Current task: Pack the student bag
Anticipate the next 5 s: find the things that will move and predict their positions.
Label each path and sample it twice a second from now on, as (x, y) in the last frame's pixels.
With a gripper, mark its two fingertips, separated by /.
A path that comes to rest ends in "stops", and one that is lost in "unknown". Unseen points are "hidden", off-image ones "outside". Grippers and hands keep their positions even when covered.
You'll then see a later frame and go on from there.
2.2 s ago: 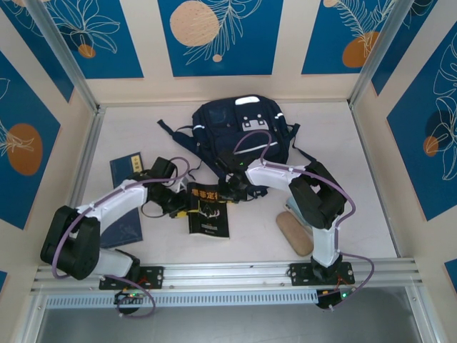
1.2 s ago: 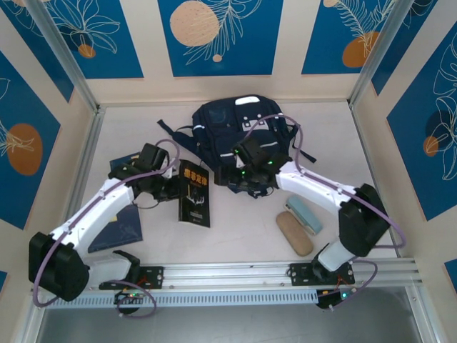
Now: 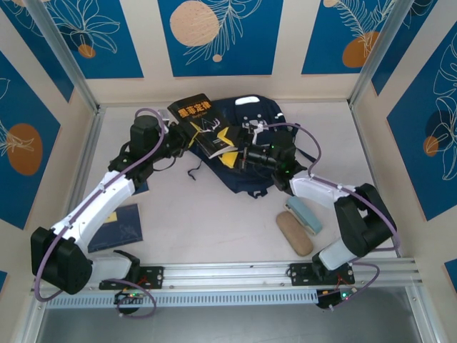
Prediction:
black book with orange title: (203, 126) (202, 129) (203, 134) (238, 134) (290, 143) (302, 150) (305, 156) (307, 162) (298, 160) (289, 158) (279, 156)
robot's left gripper: (196, 132)/(197, 129) (196, 135)/(197, 132) (196, 141)/(197, 138) (179, 164)/(190, 153) (203, 159)/(225, 160) (236, 150)/(252, 160) (239, 155)/(250, 166) (245, 159)/(247, 163) (245, 150)/(245, 150) (244, 128)/(244, 128) (246, 127)/(246, 127)
robot's right gripper: (219, 135)/(220, 153) (224, 132)/(222, 145) (224, 140)/(224, 145) (246, 141)/(247, 144) (293, 149)/(295, 152) (314, 161)/(316, 164) (311, 167)/(313, 170) (310, 167)/(312, 170) (311, 167)/(313, 170) (304, 163)/(306, 166) (285, 163)/(286, 166)

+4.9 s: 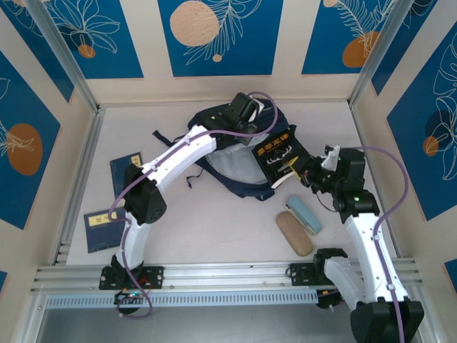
black book with orange title: (282, 156) (266, 153) (249, 150) (244, 148) (242, 147) (240, 144) (239, 142) (238, 139) hidden hidden hidden
navy backpack: (240, 148) (239, 151) (239, 154) (238, 154) (238, 154) (235, 153) (232, 152) (229, 151) (226, 150) (223, 149) (222, 149)
navy book with yellow label: (114, 228) (114, 228) (114, 228) (114, 228) (114, 228) (114, 228) (114, 228) (114, 228) (114, 228) (114, 228) (127, 223)
robot's left gripper: (245, 127)/(245, 127) (243, 120)/(243, 120) (243, 122)/(243, 122) (243, 125)/(243, 125) (243, 124)/(243, 124) (243, 124)/(243, 124) (240, 123)/(240, 123) (234, 136)/(234, 136) (181, 151)/(205, 152) (131, 205)/(156, 195) (132, 217)/(154, 204)
robot's right gripper: (290, 162)/(292, 165) (266, 160)/(267, 163) (253, 157)/(254, 160) (256, 151)/(257, 153) (250, 155)/(251, 158) (246, 148)/(247, 151) (242, 150)/(248, 166) (262, 164)/(272, 180) (266, 160)/(284, 174) (247, 165)/(267, 176) (243, 166)/(263, 177)

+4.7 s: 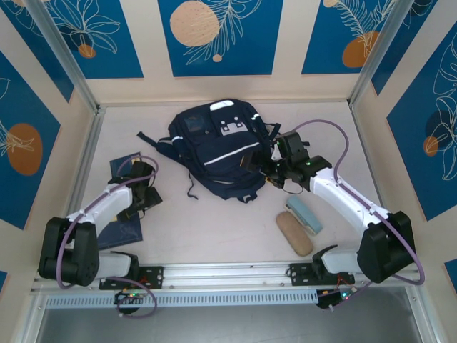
navy book with yellow label: (114, 228) (137, 220) (160, 212) (166, 213) (169, 214) (170, 214) (171, 215) (171, 215) (171, 210) (171, 204) (170, 187)
robot's left gripper: (128, 214)/(151, 202) (135, 215)/(157, 204) (178, 209)/(200, 201) (178, 206)/(202, 197) (142, 217)/(162, 201) (142, 227)/(160, 210) (150, 232)/(163, 218) (155, 229)/(166, 216) (159, 228)/(168, 217) (167, 209)/(174, 200) (164, 205)/(166, 204)
robot's right gripper: (244, 165)/(264, 176) (244, 166)/(263, 177) (243, 162)/(263, 173) (232, 163)/(251, 171) (187, 184)/(204, 181) (177, 200)/(187, 196) (188, 206)/(193, 204) (190, 207)/(193, 206) (190, 207)/(193, 206) (192, 208)/(195, 207) (197, 206)/(206, 203)

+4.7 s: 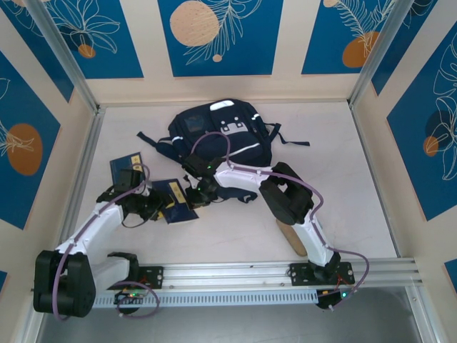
navy book with yellow label: (171, 202) (168, 177) (165, 152) (164, 135) (169, 134) (186, 139) (239, 142) (282, 146) (287, 150) stops
robot's left gripper: (167, 210)/(173, 204) (163, 194)/(164, 192) (167, 160)/(167, 159) (167, 143)/(167, 142) (171, 142)/(171, 141) (172, 151)/(176, 142) (198, 152)/(214, 148) (222, 151)/(243, 160) (231, 156)/(243, 164) (229, 157)/(240, 166) (228, 160)/(235, 167)
robot's right gripper: (192, 208)/(195, 207) (199, 186)/(215, 183) (205, 163)/(218, 173) (182, 143)/(191, 160) (176, 142)/(180, 152) (191, 144)/(192, 146) (250, 144)/(252, 146) (283, 159)/(285, 160) (289, 163)/(291, 165) stops

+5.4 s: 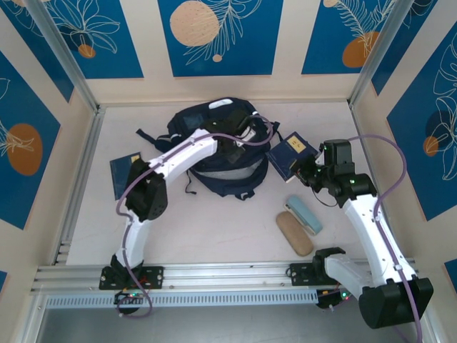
navy book with yellow label: (292, 156) (281, 159) (258, 165) (249, 151) (241, 145) (234, 143) (232, 143) hidden hidden hidden hidden
smaller blue book with yellow label: (129, 176) (129, 176) (129, 176) (129, 176) (129, 176) (129, 176) (129, 176) (129, 176) (129, 176) (129, 176) (139, 182)
robot's left gripper: (232, 152)/(232, 153) (229, 133)/(229, 133) (233, 132)/(233, 133) (233, 132)/(233, 132) (234, 130)/(234, 130) (234, 129)/(234, 129) (233, 129)/(233, 129) (209, 136)/(227, 136) (145, 167)/(169, 158) (135, 181)/(158, 171) (143, 183)/(163, 175)
robot's right gripper: (293, 168)/(295, 169) (285, 172)/(287, 174) (260, 176)/(262, 177) (245, 163)/(246, 165) (233, 157)/(234, 159) (226, 149)/(231, 159) (245, 165)/(250, 174) (271, 171)/(283, 179) (254, 163)/(275, 171) (243, 165)/(264, 172) (241, 167)/(261, 174)

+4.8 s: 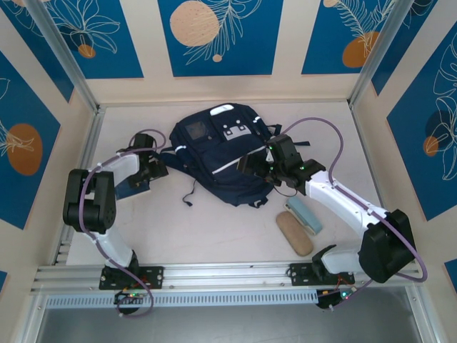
smaller blue book with yellow label: (130, 176) (152, 190) (170, 203) (170, 204) (170, 204) (170, 204) (170, 204) (170, 204) (172, 202) (173, 199) (171, 195)
robot's left gripper: (140, 183)/(161, 174) (160, 188)/(180, 181) (180, 212)/(200, 203) (147, 201)/(169, 188) (141, 219)/(160, 206) (146, 220)/(162, 210) (149, 221)/(164, 212) (154, 219)/(166, 212) (156, 214)/(168, 207) (165, 206)/(174, 198) (167, 202)/(170, 200)
robot's right gripper: (242, 166)/(262, 173) (240, 166)/(261, 174) (232, 168)/(252, 175) (207, 179)/(223, 181) (177, 192)/(188, 192) (179, 195)/(190, 194) (182, 196)/(188, 195) (183, 199)/(187, 199) (184, 198)/(188, 198) (185, 197)/(190, 197) (184, 198)/(192, 198)

